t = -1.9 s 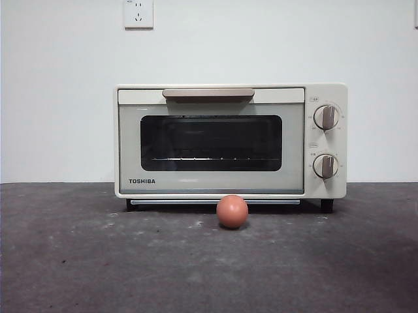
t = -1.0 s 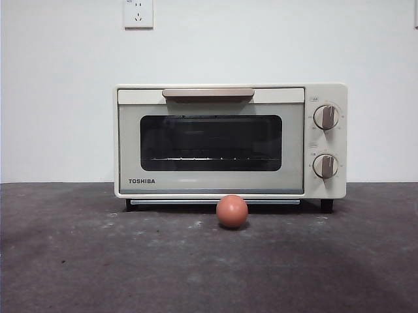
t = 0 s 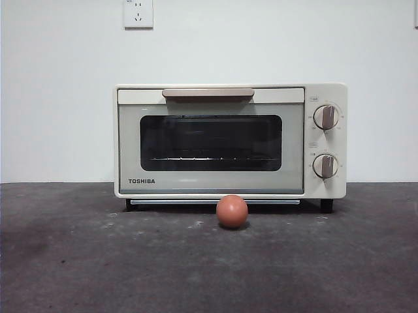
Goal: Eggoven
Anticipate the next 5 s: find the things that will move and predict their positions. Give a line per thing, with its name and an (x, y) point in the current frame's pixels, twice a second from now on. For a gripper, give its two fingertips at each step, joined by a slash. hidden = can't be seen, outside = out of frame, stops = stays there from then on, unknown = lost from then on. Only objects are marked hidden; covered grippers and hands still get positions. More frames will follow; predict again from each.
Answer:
brown egg: (232, 211) (232, 211) (232, 211) (232, 211) (233, 211) (236, 186) (273, 70) (333, 1) hidden hidden hidden
left gripper: outside outside outside outside outside (1, 18)/(1, 15) (84, 29)/(88, 23) (158, 58)/(161, 53) (188, 78)/(191, 74) (194, 85)/(197, 82) (210, 97)/(213, 93)
right gripper: outside (263, 43)/(309, 85) (216, 138)/(264, 158) (202, 194)/(251, 201) (212, 215)/(248, 217) (215, 194)/(250, 193) (238, 87)/(281, 87) outside outside outside outside

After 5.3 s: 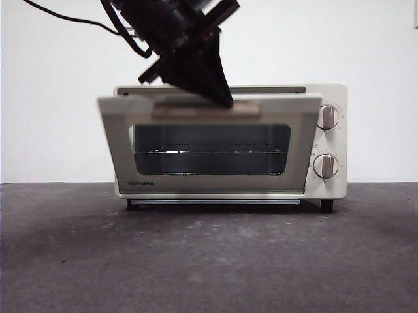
brown egg: hidden hidden (276, 24) (212, 114) (214, 142) (214, 151) (210, 151) (214, 153) stops
toaster oven door: (210, 144) (208, 209) stops
left gripper: (229, 108)/(233, 103) (209, 128)/(214, 124) (128, 14)/(133, 10) (11, 2)/(15, 0) outside outside outside outside outside outside (65, 163)/(69, 158)
right gripper: outside outside (249, 23)/(285, 36) (191, 115)/(225, 121) (195, 144)/(226, 150) (196, 152)/(227, 159) (191, 152)/(222, 160) (192, 150)/(226, 158) (195, 124)/(227, 133) outside outside

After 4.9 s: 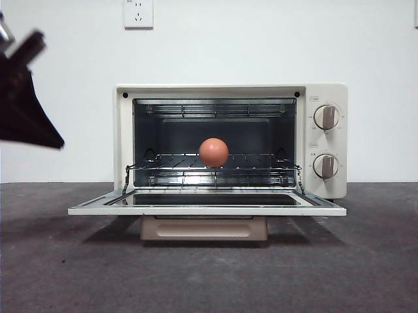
toaster oven door: (208, 206) (208, 206) (209, 199) (210, 162) (211, 141) stops
left gripper: (60, 148)/(64, 143) (83, 222)/(87, 216) (100, 219)/(103, 212) (117, 164)/(120, 158) (133, 112)/(134, 108) (136, 88)/(138, 84) (104, 38)/(106, 33) (88, 18)/(91, 11) (86, 16)/(89, 9) (65, 13)/(68, 6) outside

